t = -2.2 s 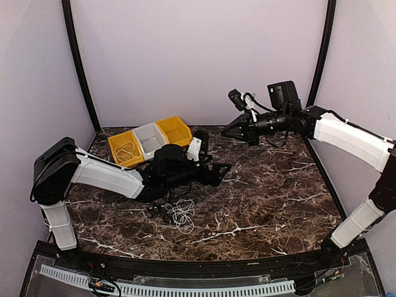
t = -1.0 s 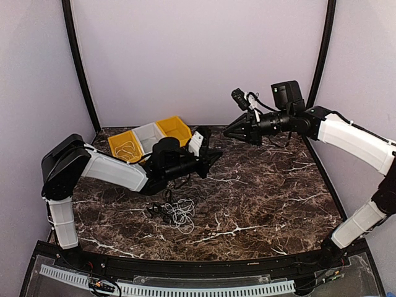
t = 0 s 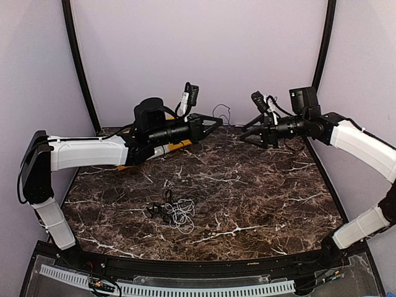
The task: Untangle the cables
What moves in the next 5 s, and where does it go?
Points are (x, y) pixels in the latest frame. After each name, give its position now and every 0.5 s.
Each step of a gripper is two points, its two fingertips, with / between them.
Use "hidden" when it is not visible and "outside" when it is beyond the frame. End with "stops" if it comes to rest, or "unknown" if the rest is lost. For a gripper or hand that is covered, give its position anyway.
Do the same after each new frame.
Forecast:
thin black cable: (223, 146) (224, 147) (225, 149) (225, 156) (226, 166) (223, 120) (193, 70) (157, 68) (133, 86) (147, 106) (153, 119)
robot's left gripper: (221, 122)/(221, 122) (222, 122)/(223, 123) (223, 126)/(224, 126) (213, 138)/(214, 138) (216, 159)/(217, 159) (220, 89)/(220, 89) (180, 30)/(181, 30) (139, 16)/(139, 16) (116, 42)/(117, 42) (136, 63)/(137, 63) (143, 103)/(143, 103)
robot's right gripper: (241, 138)/(242, 130) (234, 132)/(235, 126) (232, 131)/(232, 130) (255, 125)/(255, 125) (254, 167)/(257, 163) (264, 166)/(269, 159) (264, 171)/(269, 163) (264, 172)/(269, 164) (264, 174)/(269, 166) stops

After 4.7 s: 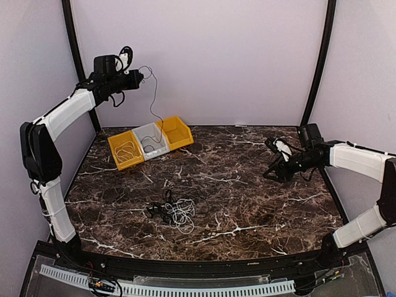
thin black cable: (153, 115) (152, 123) (152, 131) (152, 136) (152, 139) stops
robot's left gripper: (143, 77)/(143, 77) (136, 104)/(137, 104) (139, 118)/(139, 118) (152, 135)/(153, 134) (146, 141)/(147, 141) (146, 138)/(147, 137) (147, 141)/(153, 137) (133, 118)/(151, 109) (116, 104)/(139, 102) (132, 129)/(142, 131) (159, 174)/(165, 179)
robot's right gripper: (264, 175)/(270, 168) (264, 177)/(270, 169) (264, 177)/(270, 169) (264, 178)/(269, 170) (264, 181)/(269, 173) (264, 182)/(269, 174) (264, 182)/(270, 174) (265, 171)/(271, 162) (266, 124)/(279, 109) (248, 135)/(255, 120) (233, 163)/(235, 148)

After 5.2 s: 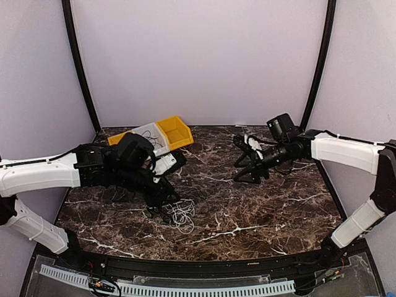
thin black cable: (162, 212) hidden hidden hidden hidden hidden hidden (166, 207) (169, 196) (164, 184) (135, 105)
white cable: (181, 214) (181, 214) (181, 214) (181, 214) (181, 214) (181, 214) (181, 213) (184, 209) (184, 205) (179, 205) (179, 215)
robot's left gripper: (173, 190)/(179, 199) (156, 214)/(159, 226) (148, 217)/(150, 229) (156, 210)/(157, 225) (162, 218)/(161, 228) (161, 222)/(160, 226) (167, 208)/(167, 209) (182, 180)/(182, 181) (172, 169)/(172, 170) (160, 162)/(160, 163) (128, 73)/(129, 73)
robot's right gripper: (235, 180)/(235, 166) (236, 187)/(236, 173) (236, 186)/(236, 171) (236, 186)/(237, 171) (236, 186)/(237, 171) (236, 186)/(237, 171) (236, 186)/(237, 171) (229, 180)/(230, 165) (192, 189)/(192, 174) (170, 202)/(170, 200) (175, 217)/(175, 215)

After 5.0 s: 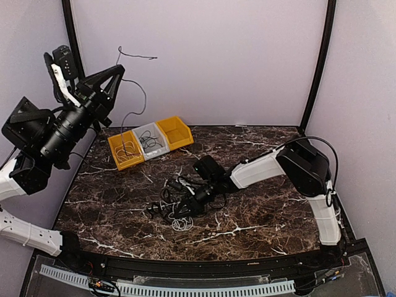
thin black cable: (132, 99) (158, 113) (156, 124) (154, 131) (153, 137) (152, 136) (151, 138) (152, 140) stops
robot's left gripper: (125, 69)/(126, 69) (151, 97)/(152, 97) (152, 109)/(153, 110) (148, 120)/(149, 120) (149, 122)/(150, 122) (147, 109)/(147, 109) (148, 113)/(149, 113) (151, 132)/(151, 132) (156, 127)/(157, 127) (155, 137)/(156, 137) (150, 136)/(154, 135)
robot's right gripper: (175, 217)/(175, 216) (179, 209)/(181, 203) (212, 173)/(214, 159) (254, 176)/(261, 164) (256, 179)/(263, 164) (256, 181)/(263, 166) (256, 182)/(263, 167) (256, 185)/(262, 169) (256, 185)/(262, 170) (256, 188)/(262, 172) (256, 189)/(262, 173)

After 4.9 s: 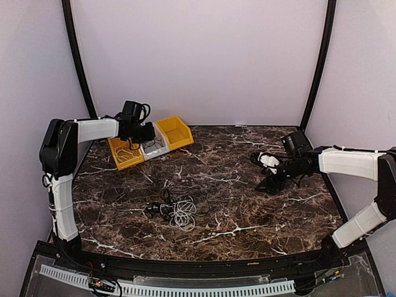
long black cable: (167, 207) (167, 207) (167, 207) (167, 207) (167, 207) (167, 207) (167, 207) (167, 207) (168, 205) (169, 200) (168, 194)
robot's left gripper: (151, 137)/(155, 136) (148, 139)/(152, 139) (148, 133)/(148, 133) (156, 135)/(160, 135) (157, 157)/(167, 159) (164, 183)/(174, 184) (169, 194)/(177, 196) (171, 200)/(175, 201) (176, 189)/(177, 189) (169, 152)/(170, 152) (161, 135)/(161, 135)
robot's right gripper: (256, 189)/(262, 173) (256, 191)/(261, 174) (255, 191)/(261, 175) (256, 192)/(261, 175) (255, 192)/(260, 175) (252, 191)/(257, 174) (252, 191)/(257, 174) (252, 191)/(257, 174) (245, 182)/(249, 167) (202, 166)/(205, 149) (169, 181)/(173, 165)

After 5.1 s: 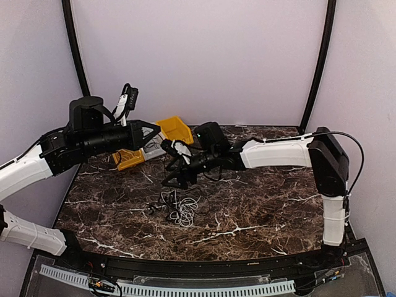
white cable: (183, 210) (183, 214) (185, 215) (187, 215) (186, 215) (186, 215) (181, 206) (168, 179) (190, 208) (196, 223) (196, 223)
long black cable: (168, 193) (163, 172) (152, 153) (154, 176) (157, 192) (159, 191) (158, 183) (161, 164) (177, 185) (182, 193) (183, 194)
robot's left gripper: (160, 129)/(160, 129) (136, 48)/(137, 47) (107, 17)/(107, 16) (89, 74)/(89, 74) (117, 125)/(118, 125) (116, 120)/(117, 119) (112, 124)/(121, 122) (130, 142)/(141, 144) (136, 129)/(146, 132) (164, 149)/(169, 152) (166, 155)/(171, 157)
robot's right gripper: (163, 185)/(167, 171) (164, 201)/(165, 199) (167, 207)/(169, 203) (182, 196)/(184, 190) (177, 181)/(180, 169) (166, 193)/(168, 184) (165, 186)/(165, 185) (169, 116)/(169, 116) (174, 148)/(174, 148) (175, 154)/(175, 154) (178, 149)/(179, 149)

